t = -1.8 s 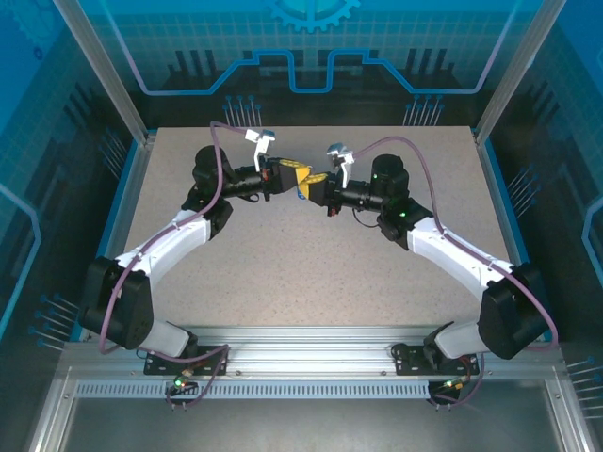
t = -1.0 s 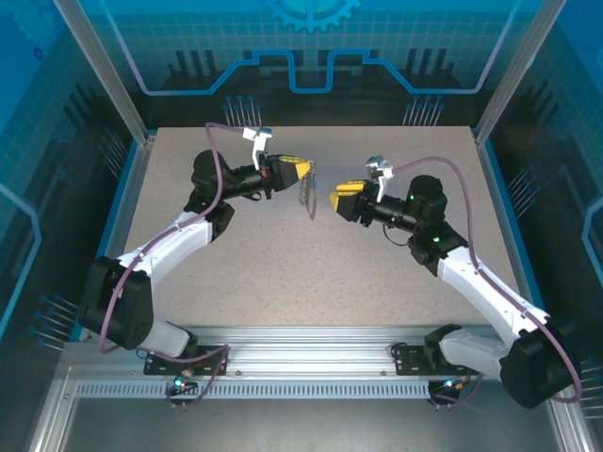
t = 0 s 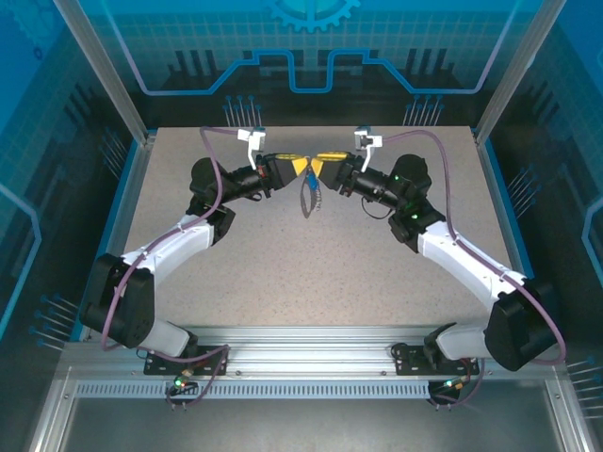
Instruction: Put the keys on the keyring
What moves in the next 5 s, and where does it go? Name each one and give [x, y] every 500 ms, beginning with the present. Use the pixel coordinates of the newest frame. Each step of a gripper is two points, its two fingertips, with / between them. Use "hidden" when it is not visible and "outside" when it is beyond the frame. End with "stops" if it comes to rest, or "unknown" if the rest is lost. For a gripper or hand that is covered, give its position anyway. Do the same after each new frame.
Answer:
robot's left gripper: [306, 161]/[306, 161] [306, 160]/[306, 161] [305, 160]/[305, 161] [298, 157]/[301, 164] [300, 165]/[302, 173] [301, 163]/[302, 171] [306, 165]/[306, 172] [309, 168]/[309, 172] [310, 171]/[310, 172] [312, 168]/[312, 168] [313, 160]/[313, 161]
robot's right gripper: [314, 162]/[318, 158] [310, 162]/[312, 161] [310, 161]/[310, 161] [313, 160]/[314, 160] [314, 172]/[314, 171] [313, 172]/[313, 172] [313, 172]/[313, 172] [313, 172]/[313, 172] [313, 172]/[313, 171] [321, 174]/[325, 168] [321, 189]/[331, 182]

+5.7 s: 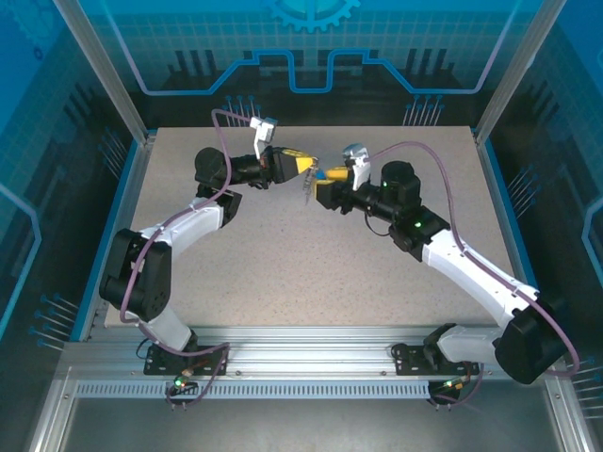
key with blue tag: [318, 173] [319, 172] [318, 175] [318, 177] [312, 178] [315, 181] [316, 182] [311, 187] [315, 185] [316, 181] [315, 179]
metal key holder with rings: [309, 185] [305, 185] [301, 189] [298, 193] [291, 193] [315, 191] [310, 199] [297, 202] [307, 199] [316, 203] [315, 199]
robot's right gripper: [314, 183]/[326, 174] [312, 179]/[321, 172] [313, 179]/[317, 176] [311, 181]/[312, 180] [306, 182]/[307, 181] [326, 195]/[337, 187] [330, 190]/[341, 183] [337, 178]/[348, 173] [333, 182]/[342, 176] [329, 183]/[337, 176] [331, 171]/[339, 166]

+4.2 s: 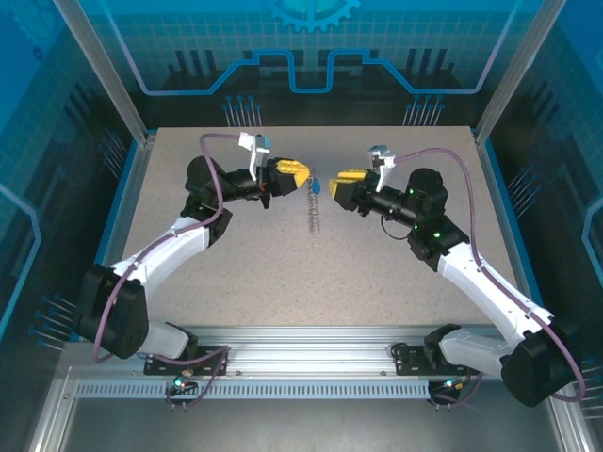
key with blue tag: [315, 183] [316, 181] [313, 177] [312, 173] [315, 173] [319, 172] [323, 169] [321, 172] [318, 177] stops
metal key holder with rings: [314, 204] [317, 202] [309, 195] [303, 188] [307, 184] [314, 186] [318, 186] [316, 189] [313, 193] stops
robot's left gripper: [308, 171]/[308, 171] [309, 170]/[309, 170] [305, 160]/[305, 160] [309, 157]/[309, 158] [308, 157]/[308, 157] [308, 155]/[308, 155] [292, 142]/[293, 148] [303, 151]/[305, 158] [306, 159]/[307, 166] [309, 162]/[310, 167] [312, 165]/[312, 168]
robot's right gripper: [331, 182]/[340, 176] [329, 181]/[337, 174] [329, 167]/[336, 163] [317, 157]/[323, 153] [315, 159]/[318, 156] [313, 158]/[314, 157] [321, 155]/[321, 154] [317, 161]/[318, 161] [316, 168]/[316, 168] stops

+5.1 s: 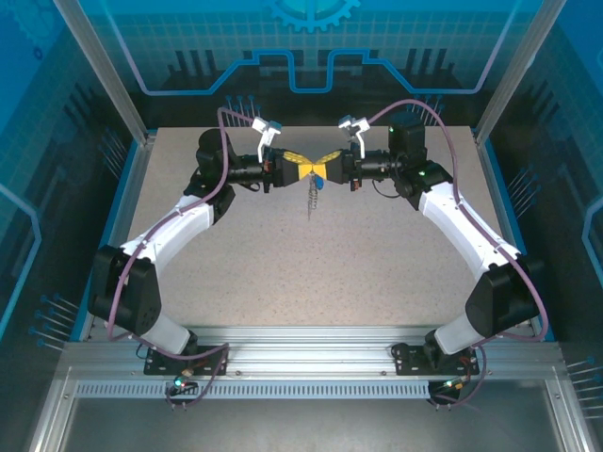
robot's right gripper: [315, 168]/[315, 168] [315, 168]/[315, 168] [315, 166]/[315, 166] [340, 159]/[345, 152] [333, 179]/[341, 170] [319, 186]/[325, 176] [316, 183]/[316, 183] [318, 182]/[319, 182] [317, 179]/[318, 178] [318, 185]/[319, 185] [324, 183]/[324, 182]

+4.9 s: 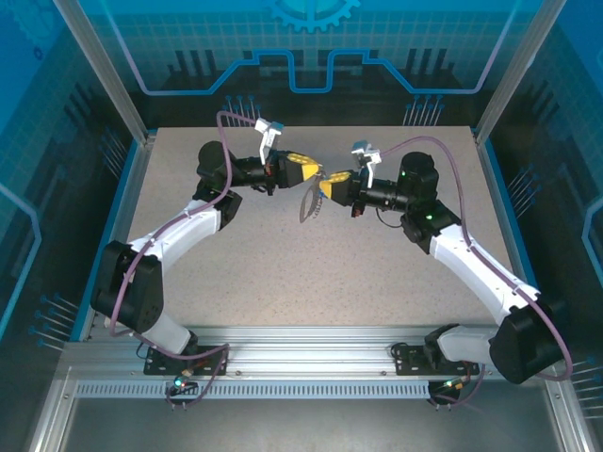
key with blue tag: [323, 185] [326, 181] [328, 178] [323, 181] [321, 182] [324, 180] [328, 175] [332, 170] [335, 168] [334, 156] [323, 165]
metal key holder with rings: [311, 197] [316, 197] [319, 197] [310, 198] [308, 198] [312, 196] [316, 195] [320, 194] [324, 193] [329, 174] [312, 186]
robot's left gripper: [317, 166]/[317, 167] [317, 167]/[317, 167] [318, 167]/[318, 168] [318, 168]/[318, 168] [318, 165]/[318, 165] [317, 161]/[317, 161] [317, 161]/[317, 161] [321, 164]/[321, 165] [324, 170]/[324, 171] [317, 173]/[320, 181] [286, 165]/[293, 174]
robot's right gripper: [322, 184]/[323, 184] [327, 174]/[328, 174] [327, 175]/[328, 175] [320, 182]/[320, 182] [319, 183]/[319, 183] [320, 179]/[320, 178] [324, 167]/[325, 167] [330, 166]/[331, 166] [334, 168]/[334, 168] [333, 159]/[334, 158] [321, 165]/[321, 165]

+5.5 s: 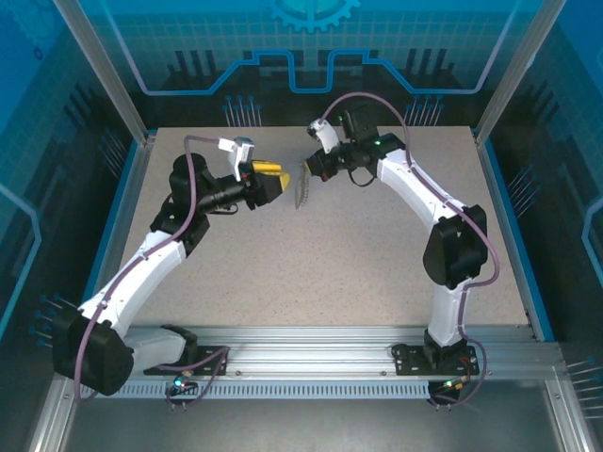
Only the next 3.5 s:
key with blue tag: [310, 165] [323, 213] [335, 237] [328, 259] [323, 272] stops
metal key holder with rings: [302, 185] [310, 215] [311, 218] [314, 231] [317, 238] stops
robot's left gripper: [280, 168]/[288, 176] [279, 169]/[287, 177] [279, 169]/[287, 177] [279, 169]/[287, 177] [273, 167]/[290, 179] [208, 177]/[240, 180] [193, 213]/[225, 211] [196, 214]/[228, 214]
robot's right gripper: [307, 167]/[308, 167] [320, 213]/[321, 213] [331, 236]/[332, 235] [330, 265]/[334, 264] [335, 235]/[355, 228] [386, 190]/[416, 194] [409, 205]/[442, 210] [397, 209]/[429, 208]

